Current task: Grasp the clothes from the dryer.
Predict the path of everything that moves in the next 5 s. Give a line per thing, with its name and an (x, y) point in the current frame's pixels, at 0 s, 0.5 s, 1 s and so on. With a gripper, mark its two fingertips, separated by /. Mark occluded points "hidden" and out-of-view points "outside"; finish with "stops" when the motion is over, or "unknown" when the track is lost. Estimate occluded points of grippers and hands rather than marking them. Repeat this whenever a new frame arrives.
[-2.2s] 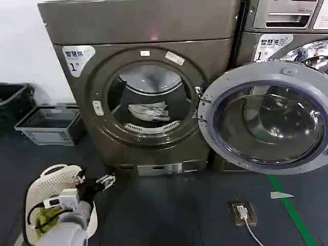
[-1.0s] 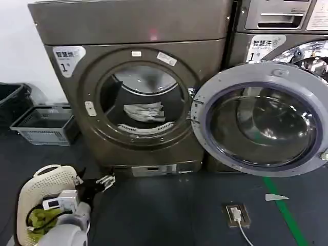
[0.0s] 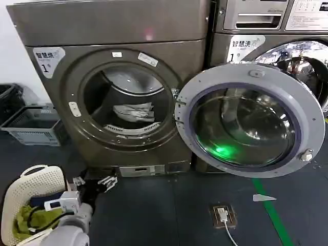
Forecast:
gray garment: (134, 112) (128, 113) (128, 114) (128, 114) (128, 117) (127, 121) (126, 126) (126, 130) (124, 136) (123, 141) (122, 147)

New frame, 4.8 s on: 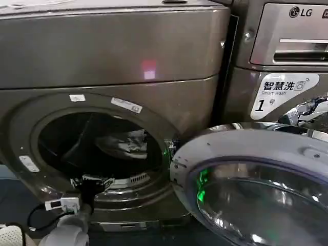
gray garment: (123, 145) (120, 152) (119, 161) stops
robot's left gripper: (92, 170)/(113, 170) (91, 170)/(113, 170) (93, 162)/(114, 162) (99, 151)/(117, 151) (103, 139)/(120, 140) (115, 130)/(126, 141) (124, 141)/(124, 156) (121, 146)/(119, 161) (122, 153)/(121, 167) (120, 167)/(120, 167) (123, 170)/(123, 170)

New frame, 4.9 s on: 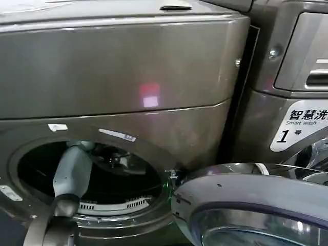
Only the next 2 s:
gray garment: (119, 162) (120, 160) (115, 156) (108, 151) (106, 150)
robot's left gripper: (122, 170)/(122, 170) (124, 166)/(124, 166) (135, 146)/(135, 146) (133, 120)/(133, 120) (126, 115)/(126, 115)

